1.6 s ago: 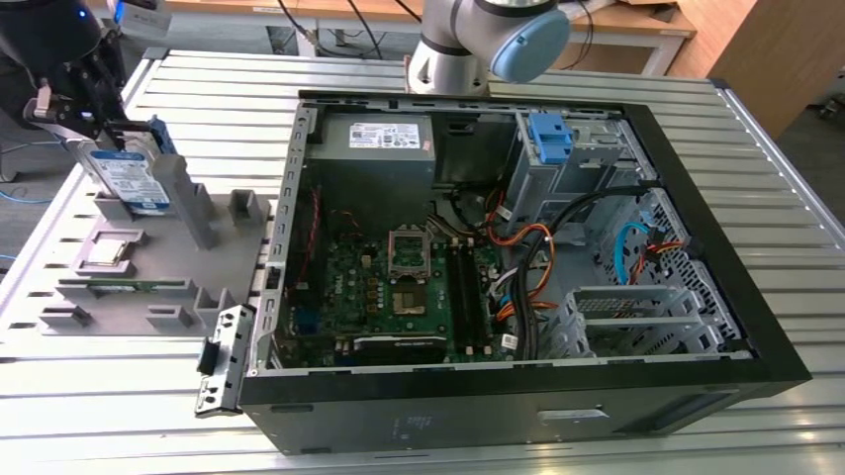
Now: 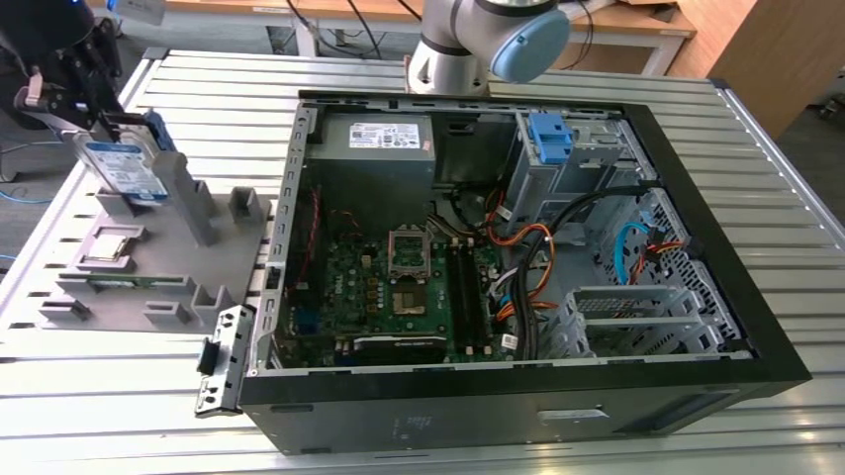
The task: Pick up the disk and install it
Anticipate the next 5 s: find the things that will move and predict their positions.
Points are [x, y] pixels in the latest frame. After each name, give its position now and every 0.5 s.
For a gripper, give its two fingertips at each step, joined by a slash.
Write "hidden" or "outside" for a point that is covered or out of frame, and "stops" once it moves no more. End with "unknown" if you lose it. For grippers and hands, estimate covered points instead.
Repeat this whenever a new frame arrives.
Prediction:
gripper: [115, 125]/[106, 142] [112, 119]/[102, 136] [107, 110]/[97, 128] [104, 106]/[94, 123] [104, 106]/[94, 123] [105, 103]/[92, 125] [107, 103]/[92, 129] [112, 109]/[97, 135] [115, 110]/[101, 136] [117, 110]/[103, 135] [121, 115]/[107, 140]

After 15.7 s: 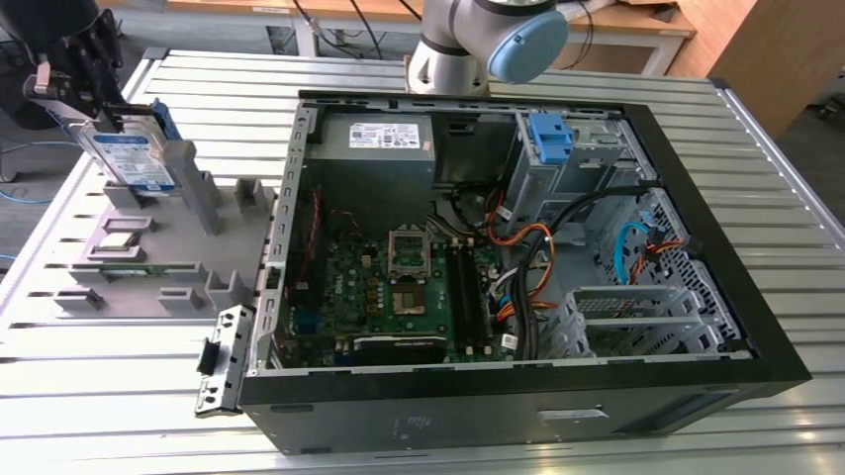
hard disk in blue caddy: [128, 149] [126, 146] [125, 143] [123, 140] [122, 138] [121, 137] [120, 136] [119, 134] [118, 133] stops
gripper: [117, 116]/[109, 133] [115, 113]/[107, 130] [113, 109]/[104, 125] [112, 107]/[103, 123] [110, 104]/[102, 121] [108, 101]/[99, 117] [108, 100]/[99, 116] [108, 100]/[99, 116] [107, 99]/[99, 116] [104, 93]/[95, 110] [103, 92]/[94, 109]

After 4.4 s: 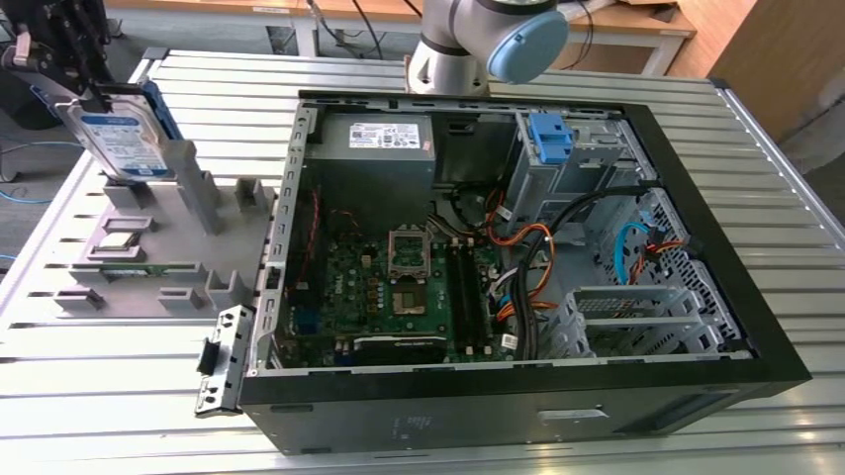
hard disk in blue caddy: [116, 131] [115, 128] [115, 128] [114, 126] [110, 118] [105, 109] [101, 101] [98, 94] [92, 84] [88, 77] [84, 71]
gripper: [105, 95]/[96, 111] [103, 92]/[95, 109] [103, 92]/[94, 109] [103, 93]/[94, 109] [101, 89]/[92, 105] [94, 77]/[85, 93] [86, 63]/[76, 79] [77, 47]/[67, 64] [71, 35]/[60, 51] [70, 34]/[59, 51] [64, 23]/[52, 39]

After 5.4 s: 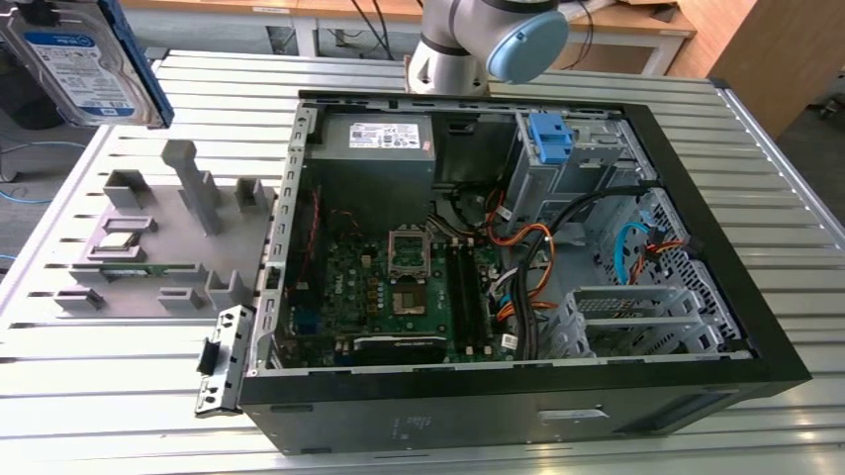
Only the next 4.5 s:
hard disk in blue caddy: [78, 61] [71, 49] [65, 37] [58, 24] [52, 20] [51, 19] [53, 20] [62, 20] stops
gripper: [56, 9]/[44, 25] outside/[33, 8] outside outside outside outside outside outside outside outside

